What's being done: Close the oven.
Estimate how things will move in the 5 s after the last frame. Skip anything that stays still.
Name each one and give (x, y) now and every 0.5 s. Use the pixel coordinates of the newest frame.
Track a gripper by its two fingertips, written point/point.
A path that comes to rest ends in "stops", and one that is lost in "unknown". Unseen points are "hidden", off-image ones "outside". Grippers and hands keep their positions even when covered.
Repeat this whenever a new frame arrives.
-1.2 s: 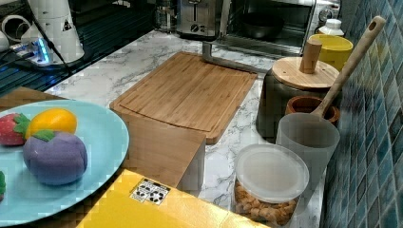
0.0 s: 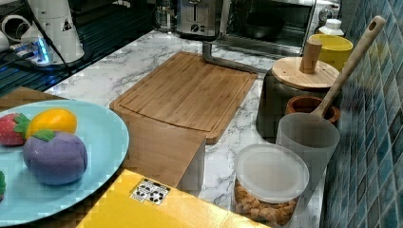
toaster oven door: (250, 57) (250, 57) (250, 57) (250, 57) (250, 57) (250, 57) (250, 57) (250, 57) (250, 56) (250, 54) (251, 48)
robot gripper: outside outside (240, 52)/(233, 48) (242, 57)/(235, 53) (244, 62)/(238, 57) (243, 64)/(238, 60) (241, 67)/(237, 62) (240, 69)/(236, 64) (239, 66)/(235, 62) (239, 58)/(234, 56) (242, 50)/(238, 48)

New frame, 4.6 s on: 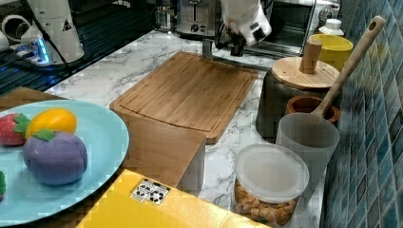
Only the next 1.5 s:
toaster oven door: (250, 54) (251, 47) (252, 40) (253, 34)
robot gripper: (239, 56)/(234, 54) (243, 48)/(239, 46) (248, 40)/(244, 38) (251, 33)/(247, 32)

